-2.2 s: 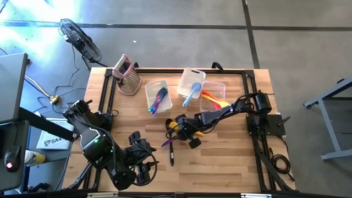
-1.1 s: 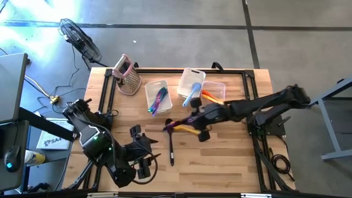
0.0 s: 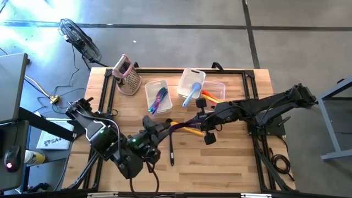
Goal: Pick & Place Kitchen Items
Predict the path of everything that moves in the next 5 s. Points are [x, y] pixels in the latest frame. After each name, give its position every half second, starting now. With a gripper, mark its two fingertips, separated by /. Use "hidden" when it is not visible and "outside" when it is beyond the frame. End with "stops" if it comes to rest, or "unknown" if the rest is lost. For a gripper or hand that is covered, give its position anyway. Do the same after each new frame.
iridescent purple knife: [184, 124] [184, 124] [185, 124] [185, 124] [185, 124] [185, 124] [186, 123] [187, 121] [188, 112] [182, 96] [175, 86]
robot's left gripper: [171, 125]/[170, 132] [170, 128]/[169, 136] [173, 123]/[170, 131] [176, 123]/[173, 130] [177, 123]/[176, 126] [177, 125]/[177, 125] [178, 125]/[178, 125] [178, 124]/[178, 124] [177, 118]/[177, 118] [175, 104]/[175, 104] [161, 85]/[161, 85]
robot's right gripper: [186, 126]/[186, 125] [187, 126]/[186, 124] [186, 126]/[186, 125] [186, 126]/[186, 124] [186, 126]/[186, 125] [187, 127]/[187, 125] [187, 126]/[186, 120] [187, 122]/[186, 111] [204, 113]/[205, 100] [223, 122]/[221, 110] [226, 123]/[225, 111]

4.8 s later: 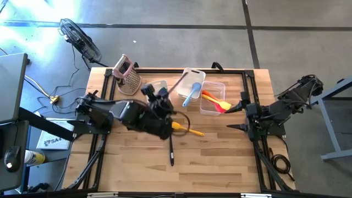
robot's left gripper: [169, 93]/[169, 93] [157, 77]/[157, 77] [155, 91]/[155, 91] [159, 93]/[159, 93] [159, 93]/[159, 93] [150, 93]/[150, 93] [152, 93]/[152, 93] [153, 96]/[153, 97] [153, 95]/[154, 100] [153, 94]/[156, 101] [158, 99]/[161, 107]
robot's right gripper: [227, 126]/[225, 114] [225, 114]/[226, 102] [223, 109]/[225, 97] [222, 107]/[224, 95] [222, 109]/[223, 98] stops

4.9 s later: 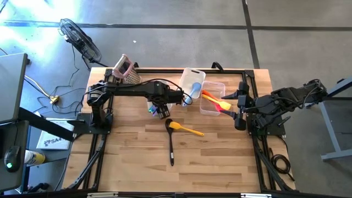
yellow silicone spatula: [186, 129] [186, 129] [186, 129] [186, 129] [186, 129] [186, 129] [186, 129] [186, 129] [186, 129] [195, 131] [204, 134]
robot's left gripper: [158, 99]/[161, 107] [161, 99]/[164, 107] [164, 116]/[169, 122] [163, 130]/[169, 136] [164, 146]/[170, 152] [153, 156]/[160, 162] [145, 163]/[152, 170] [138, 168]/[145, 175] [126, 172]/[133, 180] [128, 170]/[134, 178] [129, 169]/[135, 177]
robot's right gripper: [220, 111]/[221, 99] [220, 111]/[221, 99] [220, 114]/[221, 102] [217, 121]/[217, 110] [204, 138]/[201, 128] [189, 136]/[189, 127] [182, 137]/[183, 128] [179, 129]/[181, 121] [176, 131]/[178, 124] [178, 131]/[179, 129] [182, 135]/[183, 133]

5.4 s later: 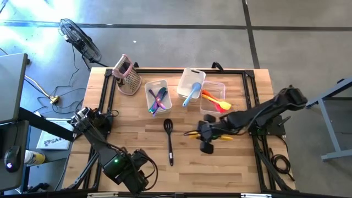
yellow silicone spatula: [211, 136] [221, 124] [231, 113] [231, 103] [225, 98] [222, 96] [220, 97] [219, 99] stops
robot's left gripper: [133, 166]/[138, 174] [141, 157]/[147, 165] [147, 150]/[153, 158] [155, 142]/[161, 149] [160, 129]/[164, 137] [161, 112]/[165, 120] [161, 113]/[165, 121] [161, 119]/[164, 127] [162, 117]/[165, 125] [167, 119]/[170, 127] [164, 125]/[171, 130]
robot's right gripper: [196, 138]/[196, 137] [216, 132]/[216, 131] [222, 116]/[223, 114] [219, 103]/[220, 102] [214, 99]/[215, 98] [212, 96]/[213, 95] [210, 97]/[211, 96] [208, 99]/[212, 94] [208, 94]/[212, 89] [208, 92]/[212, 87] [208, 105]/[211, 99]

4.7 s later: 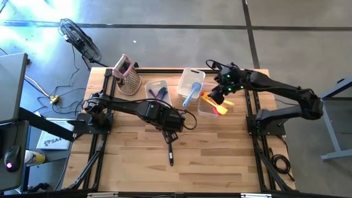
black slotted spoon: [170, 141] [170, 141] [170, 141] [170, 141] [170, 141] [170, 141] [170, 141] [171, 141] [174, 140] [178, 139] [182, 137]
robot's left gripper: [166, 122]/[170, 129] [163, 131]/[170, 136] [165, 142]/[172, 147] [165, 144]/[173, 146] [168, 144]/[176, 143] [164, 145]/[172, 144] [166, 143]/[173, 143] [168, 141]/[172, 141] [168, 145]/[170, 145] [172, 146]/[173, 146] [181, 147]/[182, 148]
robot's right gripper: [207, 95]/[211, 90] [210, 120]/[212, 113] [210, 144]/[209, 137] [234, 170]/[225, 164] [291, 173]/[274, 171] [284, 168]/[269, 164] stops

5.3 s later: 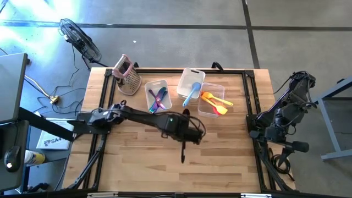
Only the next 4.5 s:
black slotted spoon: [184, 136] [185, 113] [183, 93] [181, 84] [184, 87] [184, 89] [184, 89] stops
robot's left gripper: [184, 137]/[186, 137] [185, 114]/[187, 114] [183, 96]/[185, 97] [181, 86]/[182, 86] [185, 88]/[186, 88] [185, 91]/[186, 91] [187, 89]/[189, 89] [192, 86]/[195, 86] [183, 88]/[186, 90] [170, 88]/[170, 89]
robot's right gripper: [280, 167]/[266, 163] [270, 163]/[257, 157] [259, 150]/[248, 142] [247, 140]/[240, 130] [237, 134]/[233, 124] [234, 134]/[231, 123] [234, 134]/[231, 124] [234, 130]/[232, 119] [241, 104]/[241, 95] [254, 82]/[254, 82]

